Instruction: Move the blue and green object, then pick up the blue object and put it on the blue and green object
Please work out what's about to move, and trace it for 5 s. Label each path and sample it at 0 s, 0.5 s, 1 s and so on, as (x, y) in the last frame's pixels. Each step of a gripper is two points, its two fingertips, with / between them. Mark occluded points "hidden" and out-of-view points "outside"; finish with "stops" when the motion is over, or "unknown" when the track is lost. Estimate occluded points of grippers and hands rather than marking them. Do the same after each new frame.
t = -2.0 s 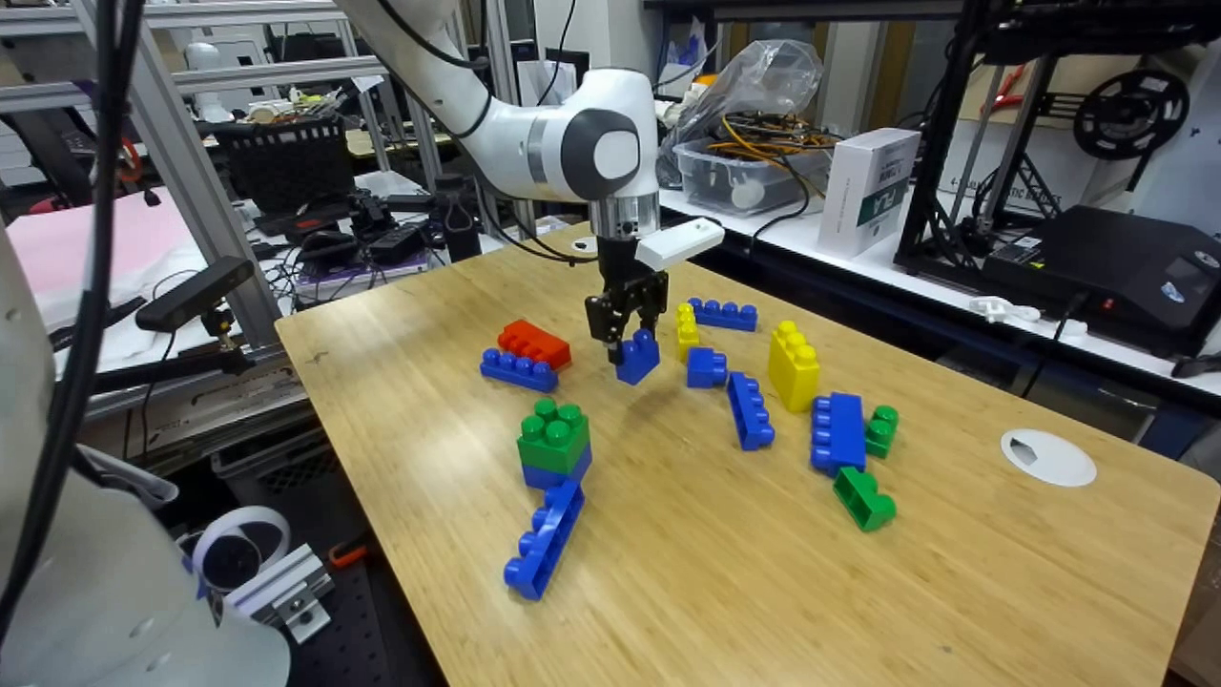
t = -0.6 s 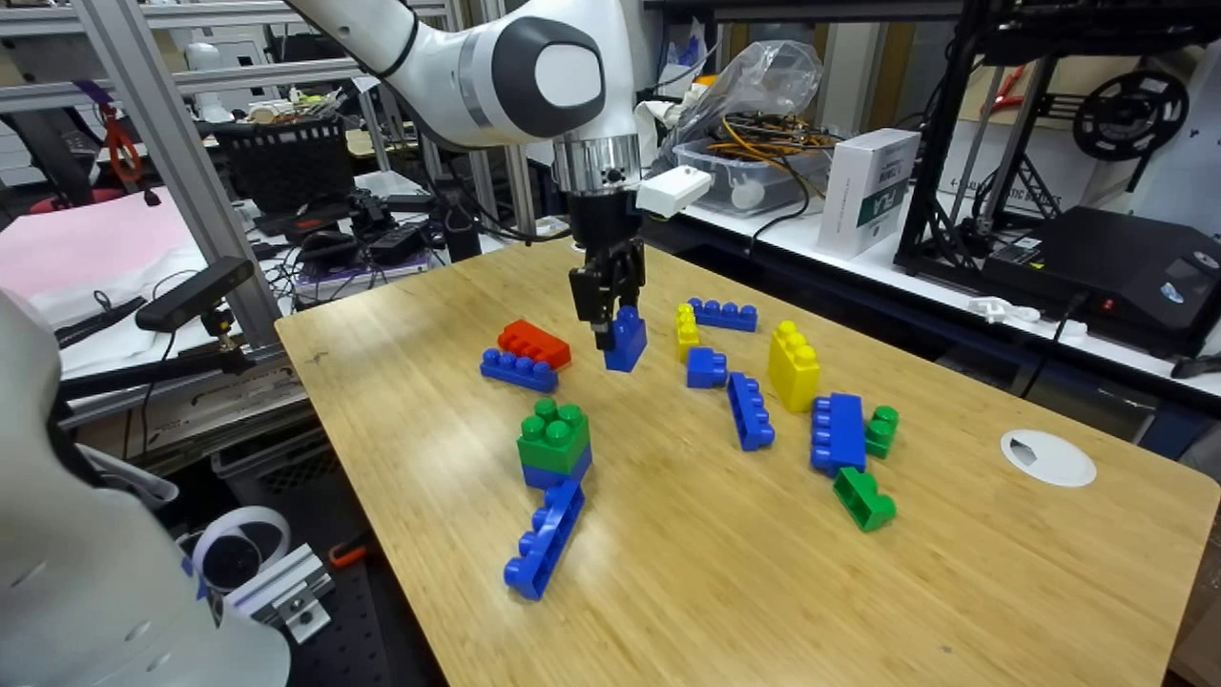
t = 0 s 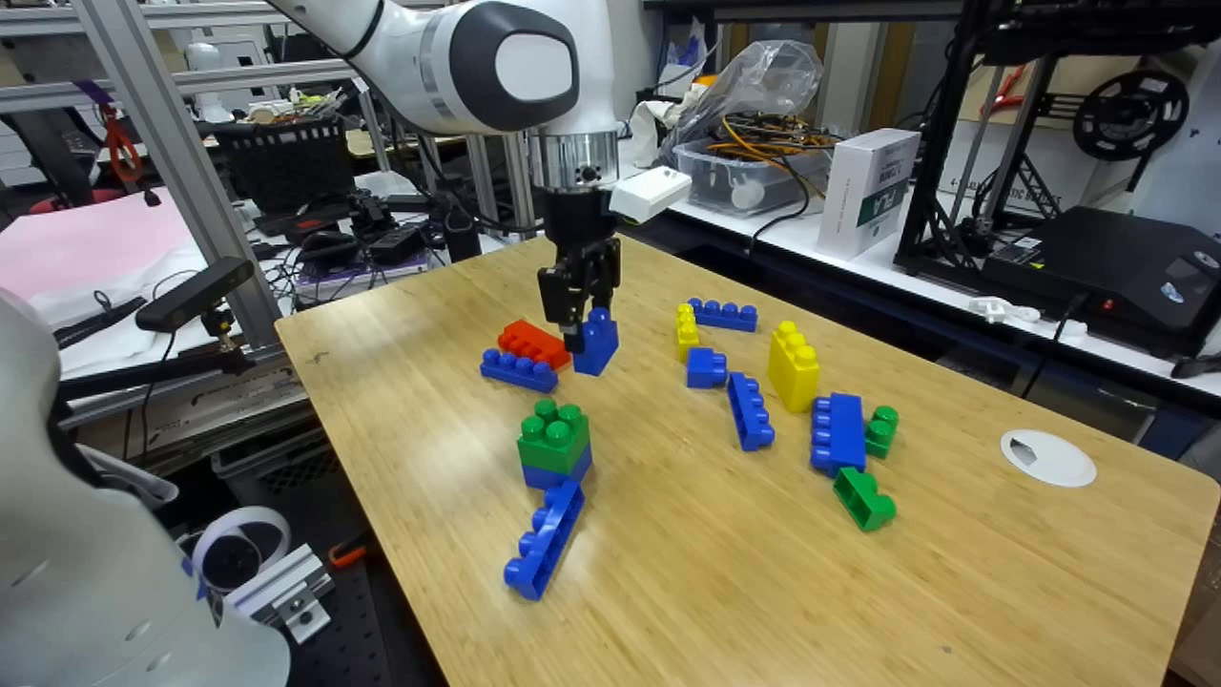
small blue block: (595, 342) (592, 346) (590, 347) (590, 336) (569, 364) (547, 391) (550, 393) (555, 395) (553, 401) stops
gripper: (602, 327)/(579, 350) (597, 333)/(572, 356) (597, 333)/(572, 356) (597, 318)/(572, 341) (579, 340)/(553, 365) (556, 374)/(528, 400) (555, 375)/(528, 403) (564, 375)/(537, 404) (562, 382)/(535, 411) (562, 387)/(536, 416) (567, 392)/(544, 422)

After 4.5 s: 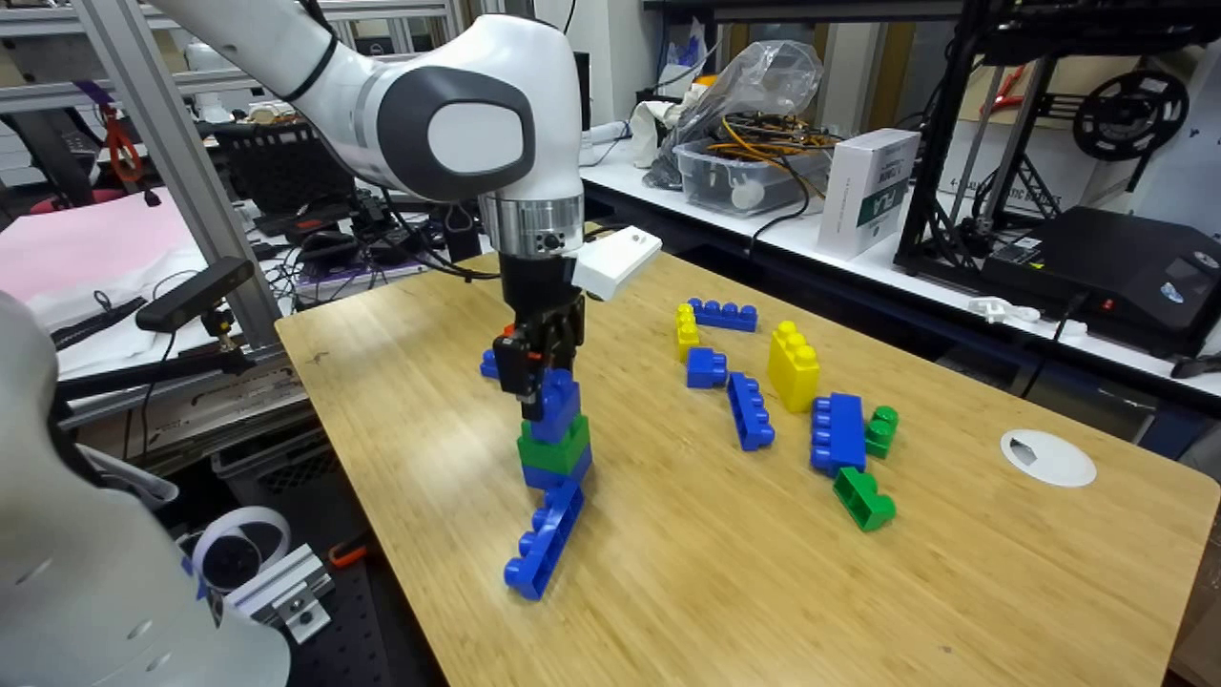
gripper: (563, 387)/(537, 416) (568, 393)/(544, 422) (570, 395)/(546, 424) (571, 394)/(548, 423) (572, 396)/(550, 424) (575, 395)/(551, 428) (585, 377)/(558, 416) (592, 303)/(563, 343) (582, 281)/(553, 316) (574, 318)/(562, 332) (568, 360)/(568, 360)

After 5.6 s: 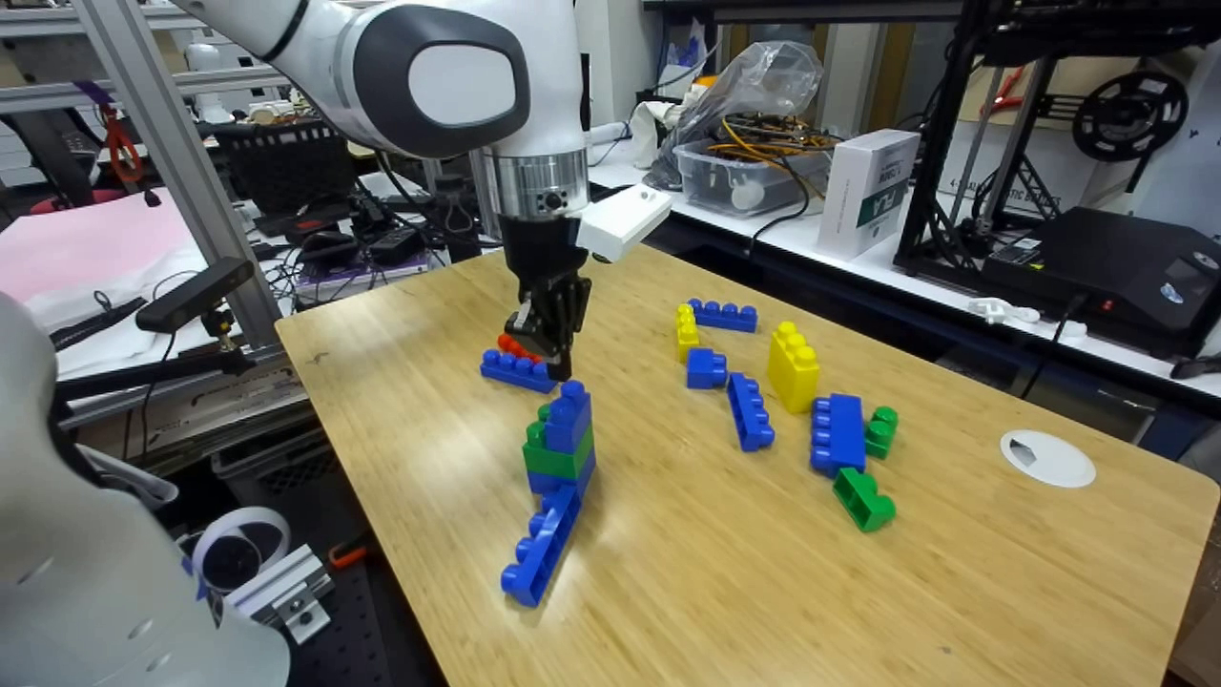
gripper: (562, 376)/(562, 376) (562, 387)/(562, 387) (564, 391)/(564, 391) (565, 391)/(565, 391) (579, 325)/(579, 326) (590, 295)/(576, 313) (601, 277)/(557, 312) (626, 278)/(558, 303) (622, 282)/(544, 287) (639, 288)/(560, 283) (657, 300)/(583, 285)

